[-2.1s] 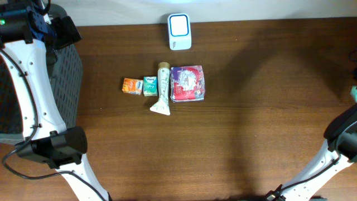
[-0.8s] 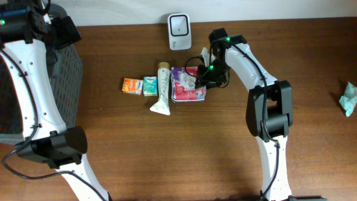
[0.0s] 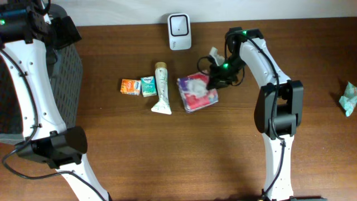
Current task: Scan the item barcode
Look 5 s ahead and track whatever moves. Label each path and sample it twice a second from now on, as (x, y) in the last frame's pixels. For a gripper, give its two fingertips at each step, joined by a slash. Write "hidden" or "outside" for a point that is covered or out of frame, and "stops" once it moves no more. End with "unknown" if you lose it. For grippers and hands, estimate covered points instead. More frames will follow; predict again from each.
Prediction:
red and purple soft pack: (197, 92) (202, 93) (205, 92) (206, 89) (209, 84) (214, 86) (236, 86) (227, 82) (218, 79) (211, 75) (200, 61)
robot's right gripper: (209, 89)/(210, 89) (207, 74)/(225, 73) (196, 97)/(208, 92) (198, 73)/(198, 73) (210, 84)/(210, 84) (206, 87)/(208, 88) (248, 70)/(271, 77) (252, 93)/(253, 93) (233, 66)/(236, 68) (218, 70)/(228, 77) (212, 51)/(212, 51)

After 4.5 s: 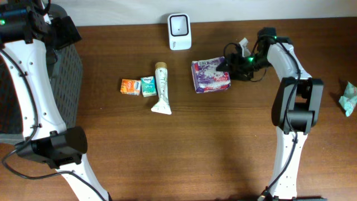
red and purple soft pack: (211, 75) (200, 61) (189, 47) (192, 47) (229, 70) (240, 83) (220, 83) (205, 49) (186, 23) (216, 32) (283, 52)
robot's right gripper: (218, 70)/(228, 77) (212, 51)/(212, 51) (194, 40)/(194, 40) (194, 41)/(194, 41) (253, 68)/(253, 67) (219, 79)/(238, 77) (237, 68)/(257, 74) (215, 84)/(215, 85) (183, 20)/(183, 20) (180, 27)/(181, 27) (228, 15)/(228, 15)

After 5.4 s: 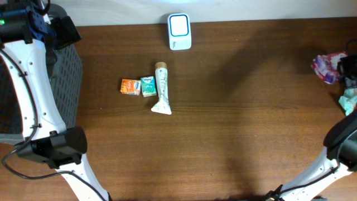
red and purple soft pack: (331, 67) (331, 84) stops
white tube with gold cap: (162, 89) (162, 89) (162, 89) (162, 89) (173, 88) (187, 89) (190, 91) (189, 91) (193, 90) (197, 89) (197, 90)
robot's right gripper: (338, 71)/(339, 75) (261, 35)/(278, 44) (163, 81)/(184, 79) (159, 85)/(176, 88) (157, 97)/(158, 97) (189, 98)/(197, 95) (192, 80)/(210, 79) (186, 96)/(186, 96) (210, 92)/(214, 90) (184, 94)/(203, 84) (196, 92)/(197, 92)

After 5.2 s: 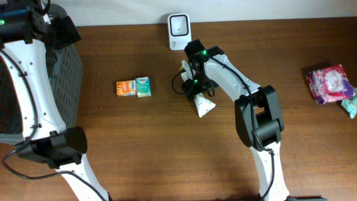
white tube with gold cap: (196, 91) (192, 80) (189, 69) (185, 58) (189, 69) (194, 81) (198, 90) (196, 77) (184, 28) (222, 56) (328, 103)
robot's right gripper: (188, 99)/(205, 91) (185, 95)/(201, 91) (190, 95)/(190, 95) (182, 58)/(182, 58) (180, 56)/(180, 56) (218, 87)/(221, 86) (191, 87)/(211, 79) (198, 87)/(198, 87) (183, 27)/(183, 27) (269, 37)/(269, 37) (346, 96)/(346, 96)

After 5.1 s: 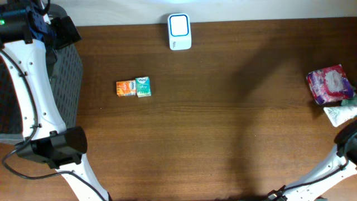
white tube with gold cap: (349, 113) (339, 113) (341, 108) stops
teal tissue pack: (143, 87) (143, 87) (143, 87) (143, 87) (162, 88) (187, 90) (183, 89) (180, 86) (186, 91) (178, 90) (205, 87)
mint green crinkled packet: (351, 102) hidden (352, 95) stops
robot's right gripper: outside (338, 82)/(348, 97) (185, 57)/(206, 57) (142, 81)/(154, 80) (151, 86)/(151, 86) (202, 80)/(213, 80) (182, 94)/(187, 91) (178, 91)/(178, 91) (194, 86)/(201, 86) (183, 91)/(183, 91) (210, 88)/(217, 89)

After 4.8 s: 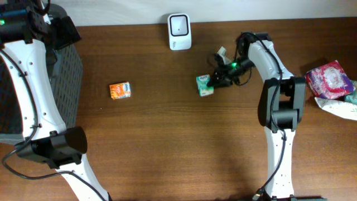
teal tissue pack: (205, 85) (205, 89) (202, 89) (198, 75) (194, 62) hidden hidden hidden (289, 89) stops
robot's right gripper: (209, 86)/(210, 87) (211, 77)/(218, 79) (205, 88)/(205, 88) (200, 56)/(200, 56) (204, 51)/(204, 51) (198, 27)/(198, 27) (186, 22)/(186, 22) (290, 33)/(291, 33) (300, 50)/(308, 56) (154, 64)/(171, 61) (121, 87)/(131, 82)

